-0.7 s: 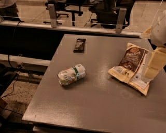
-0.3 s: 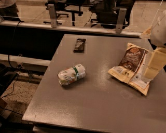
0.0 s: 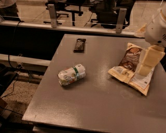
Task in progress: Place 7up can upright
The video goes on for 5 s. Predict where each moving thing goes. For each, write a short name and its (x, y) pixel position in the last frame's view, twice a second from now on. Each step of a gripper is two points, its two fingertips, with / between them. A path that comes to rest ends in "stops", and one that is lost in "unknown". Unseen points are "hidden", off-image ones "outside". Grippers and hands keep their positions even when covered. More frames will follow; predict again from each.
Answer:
white and green 7up can: (72, 75) (72, 75) (72, 75) (72, 75) (72, 75) (72, 75) (72, 75) (72, 75) (72, 75) (72, 75) (75, 71)
robot gripper with yellow fingers: (139, 77)/(135, 35) (128, 73)/(122, 32) (114, 73)/(104, 33) (101, 76)/(87, 37) (92, 80)/(75, 44) (87, 83)/(68, 49) (80, 87)/(60, 57) (77, 90)/(58, 61) (75, 89)/(59, 66) (72, 86)/(64, 71) (74, 79)/(68, 67)

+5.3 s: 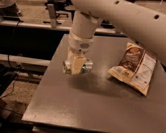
white and green 7up can: (78, 66) (78, 58) (74, 55) (70, 57) (65, 61) (62, 66) (59, 69) (58, 71) (57, 73) (56, 76) (57, 79)
robot gripper with yellow fingers: (75, 74)/(70, 62) (73, 64)/(70, 53) (67, 58)/(66, 47) (62, 59)/(62, 48) (57, 63)/(59, 51) (54, 68)/(57, 55) (51, 71)/(56, 58) (51, 74)/(55, 60) (50, 77)/(55, 62) (50, 80)/(55, 64) (50, 83)/(55, 67)

